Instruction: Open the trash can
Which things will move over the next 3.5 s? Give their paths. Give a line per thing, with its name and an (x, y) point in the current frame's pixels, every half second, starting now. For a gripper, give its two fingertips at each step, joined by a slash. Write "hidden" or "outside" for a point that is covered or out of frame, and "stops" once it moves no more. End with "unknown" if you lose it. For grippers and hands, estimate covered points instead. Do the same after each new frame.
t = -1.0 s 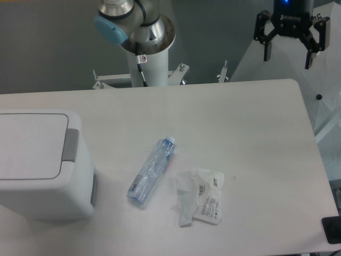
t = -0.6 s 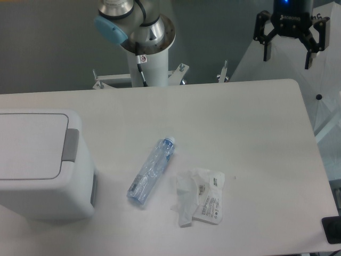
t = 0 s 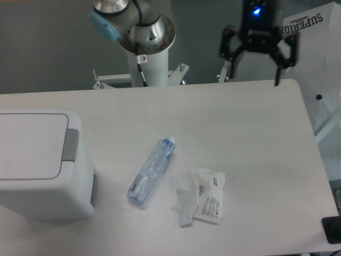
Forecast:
gripper: (275, 84)/(234, 77) (221, 109)/(176, 107) (158, 133)/(114, 131) (128, 146)/(84, 144) (119, 151)/(77, 147) (119, 152)/(78, 149) stops

